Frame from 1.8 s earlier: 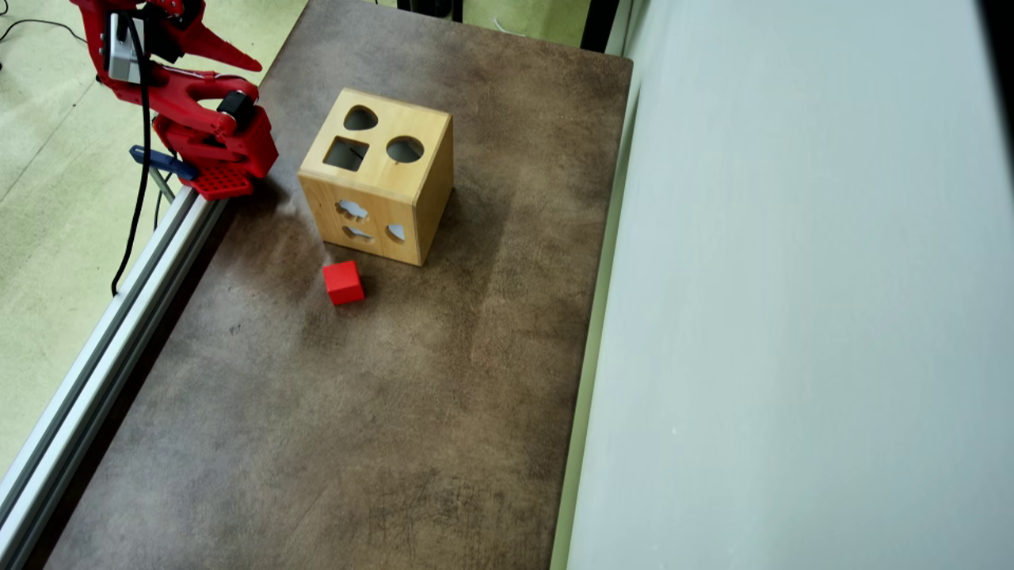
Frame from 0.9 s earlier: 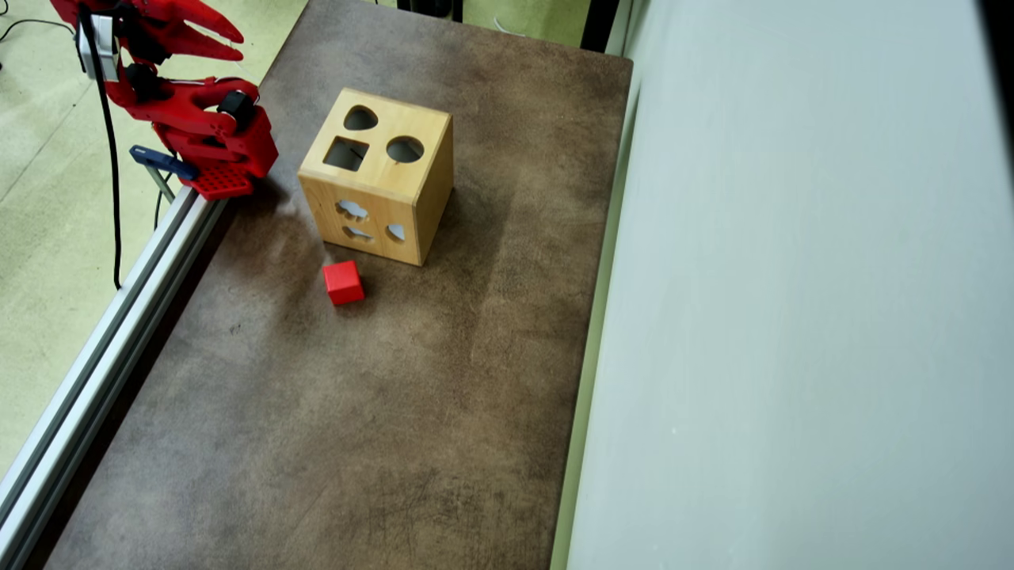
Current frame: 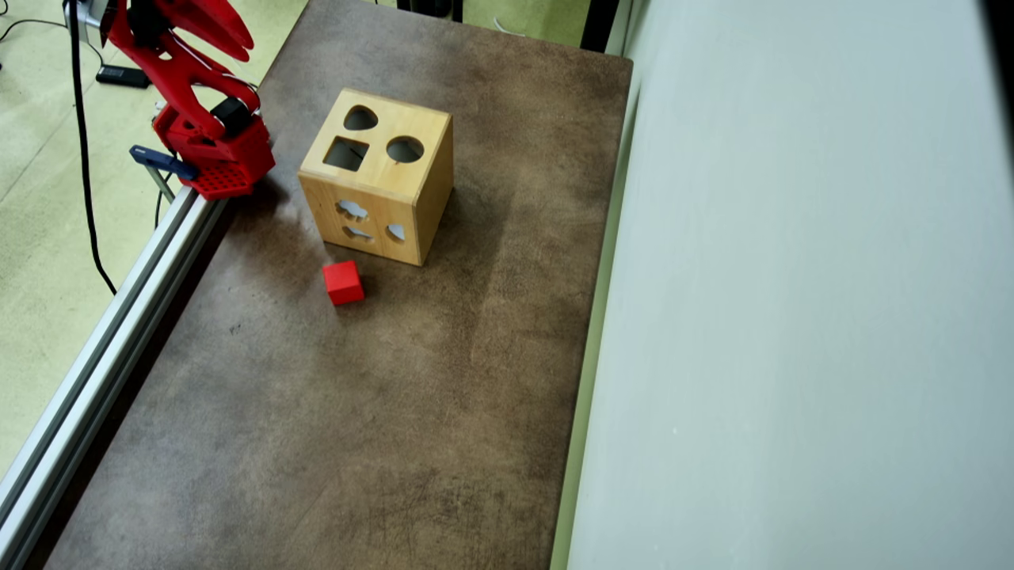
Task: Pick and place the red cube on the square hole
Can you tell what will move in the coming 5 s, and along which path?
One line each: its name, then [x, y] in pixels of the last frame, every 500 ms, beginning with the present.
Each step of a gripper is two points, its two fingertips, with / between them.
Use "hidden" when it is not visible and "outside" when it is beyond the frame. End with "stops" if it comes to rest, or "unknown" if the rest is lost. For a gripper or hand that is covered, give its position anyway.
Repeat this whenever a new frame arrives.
gripper: [263, 70]/[260, 74] [269, 109]/[263, 111] [293, 165]/[283, 166] [320, 179]/[308, 182] [337, 170]/[326, 174] [337, 175]/[325, 178] [336, 177]/[324, 180] [330, 179]/[271, 194] [326, 181]/[256, 197] [328, 204]/[258, 211] [327, 222]/[258, 220]

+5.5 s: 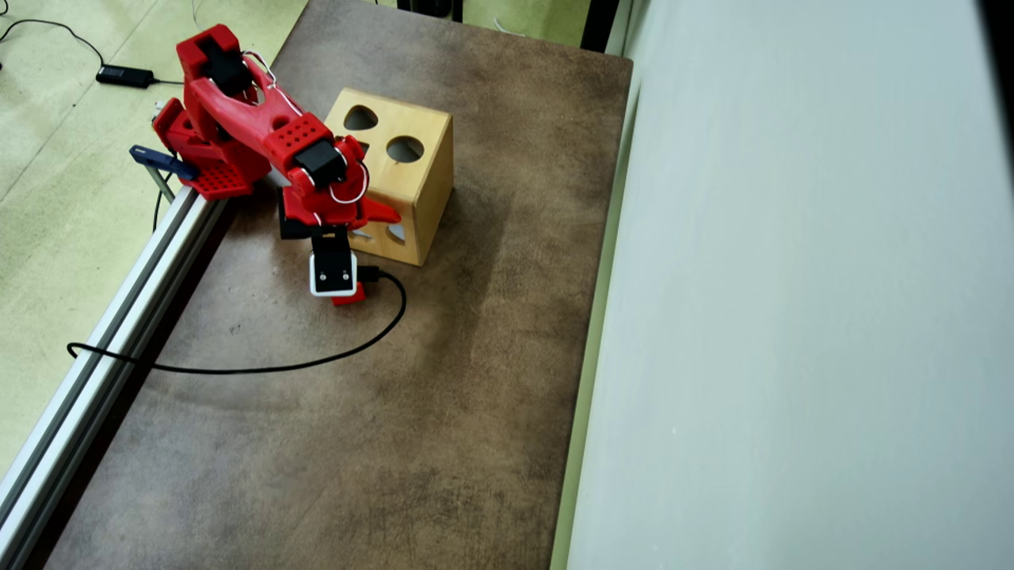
red cube: [344, 283] hidden [344, 283] [344, 283] [344, 283] [344, 283] [344, 283] [344, 283] [344, 283] [329, 288] [313, 292]
gripper: [327, 230]/[260, 226] [331, 242]/[266, 238] [332, 249]/[268, 245] [323, 255]/[259, 257] [325, 270]/[261, 274] [326, 272]/[264, 276] [332, 278]/[271, 284] [333, 280]/[294, 283] [333, 280]/[309, 282] stops

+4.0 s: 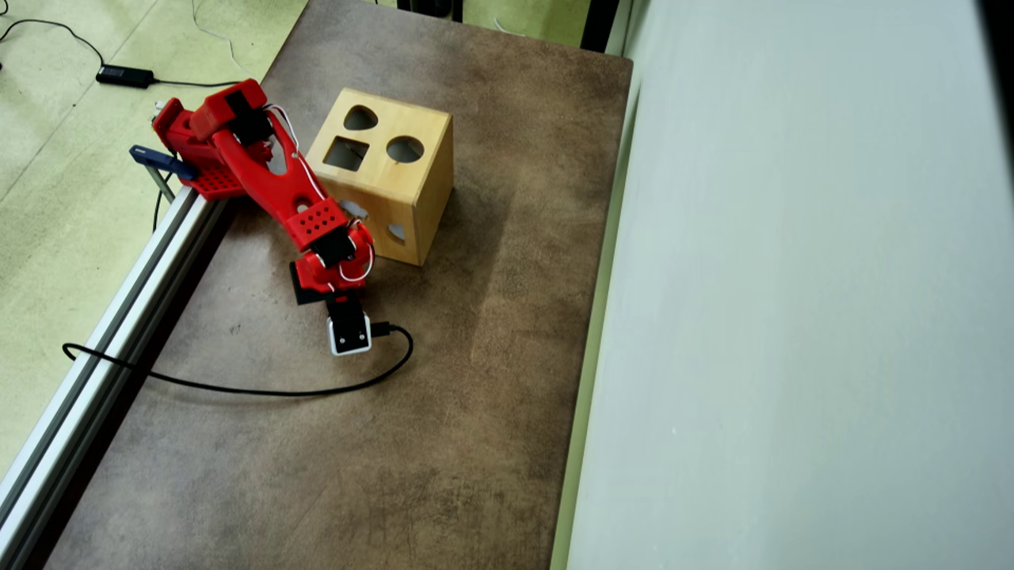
red cube: [344, 283] [329, 288] [313, 292] [298, 296] [278, 240] [269, 177] [309, 98] [341, 114] [341, 122] stops
gripper: [333, 280]/[309, 282] [333, 280]/[310, 282] [329, 287]/[306, 288] [298, 296]/[273, 294] [276, 254]/[254, 251] [276, 196]/[261, 200] [320, 115]/[302, 122] [346, 119]/[324, 124] [337, 135]/[314, 133] stops

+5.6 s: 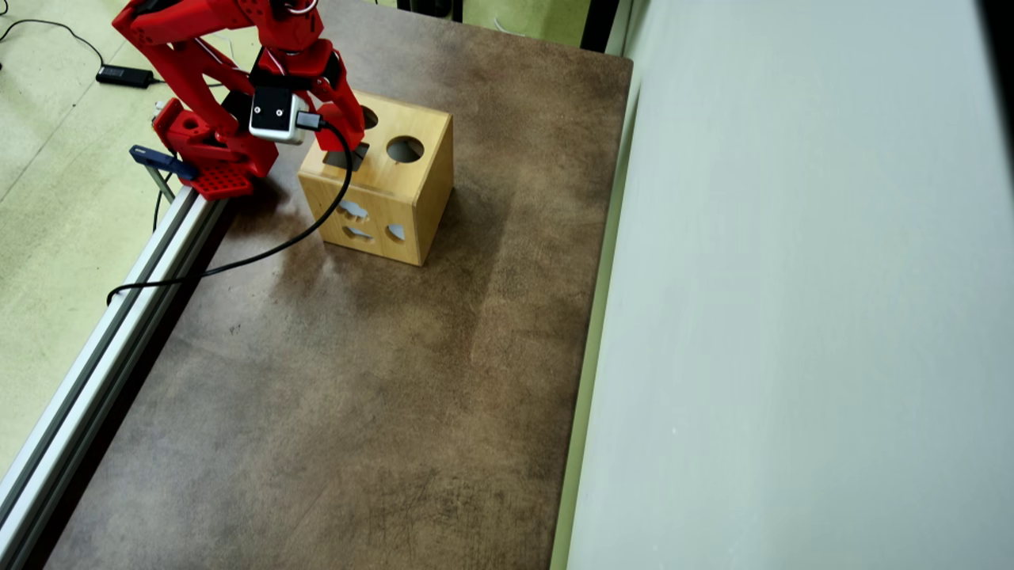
gripper: [336, 133]/[313, 129] [337, 136]/[314, 131] [337, 140]/[315, 134] [333, 143]/[310, 137] [332, 144]/[311, 135] [332, 144]/[311, 135] [332, 144]/[311, 135] [332, 144]/[311, 135] [329, 125]/[236, 90] stops

